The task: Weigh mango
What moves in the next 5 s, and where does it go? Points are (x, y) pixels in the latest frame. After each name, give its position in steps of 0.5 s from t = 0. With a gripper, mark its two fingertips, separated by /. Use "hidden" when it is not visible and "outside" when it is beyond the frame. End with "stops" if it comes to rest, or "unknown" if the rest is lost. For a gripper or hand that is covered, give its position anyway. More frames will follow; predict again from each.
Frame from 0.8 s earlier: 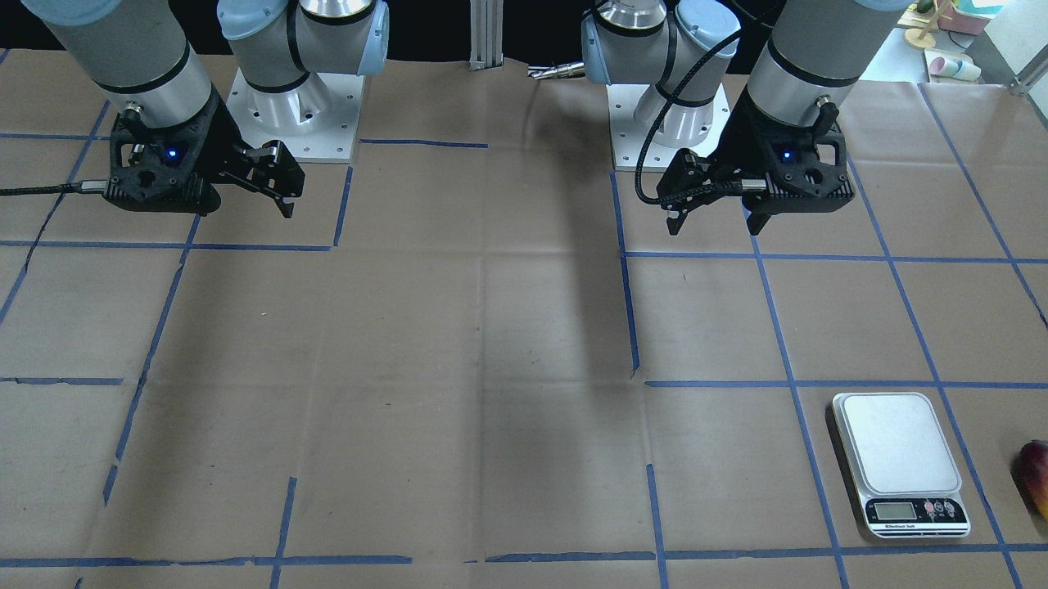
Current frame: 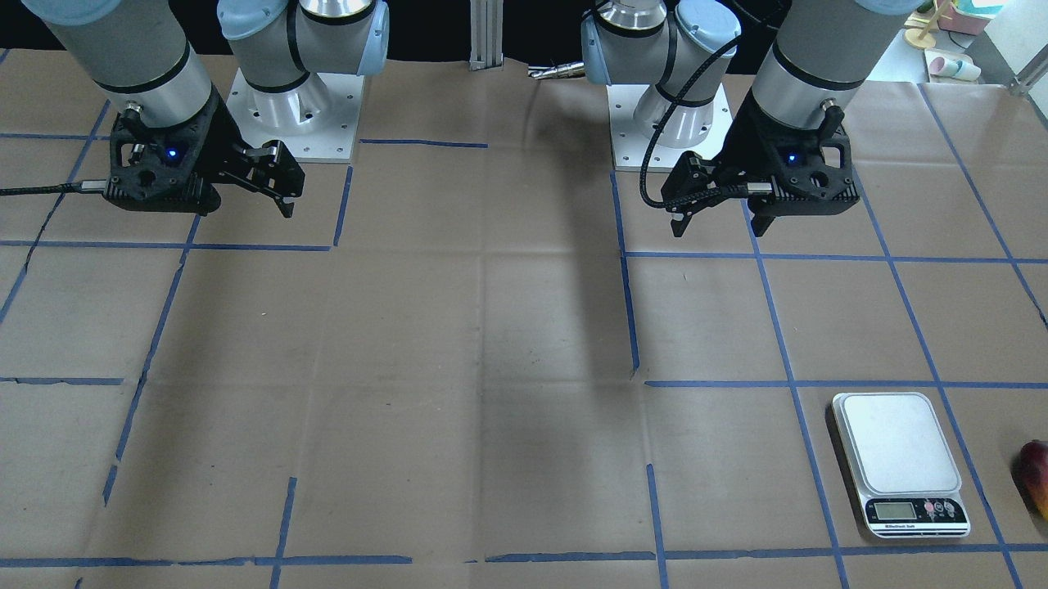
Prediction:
mango: (1046, 483) (1046, 483) (1046, 483) (1046, 483) (1046, 483) (1046, 481) (1046, 477) (1046, 473) (1022, 459) (971, 451) (922, 446)
robot's left gripper: (751, 231)/(678, 231) (760, 235)/(688, 234) (834, 256)/(764, 255) (975, 318)/(916, 322) outside/(1038, 437) outside/(1045, 494) outside/(1034, 495) outside/(1031, 483) (1040, 457)/(1003, 464) (953, 428)/(916, 433) (926, 441)/(889, 444)

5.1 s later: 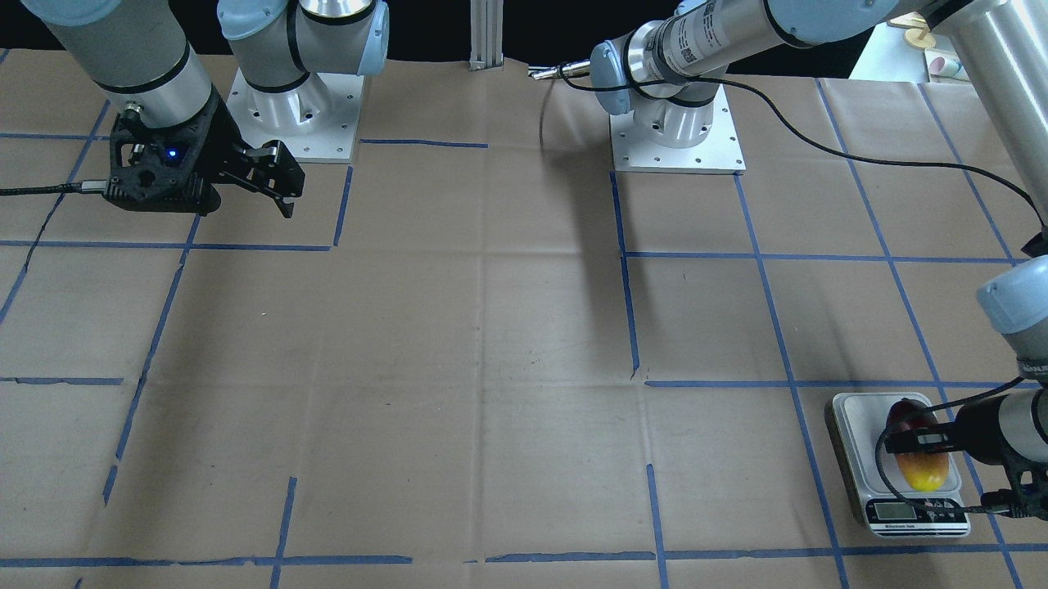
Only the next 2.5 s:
robot's left gripper: (925, 442)/(887, 445) (948, 438)/(891, 443) (948, 381)/(877, 391) (780, 272)/(699, 272) (708, 229)/(634, 221) (722, 238)/(649, 232)

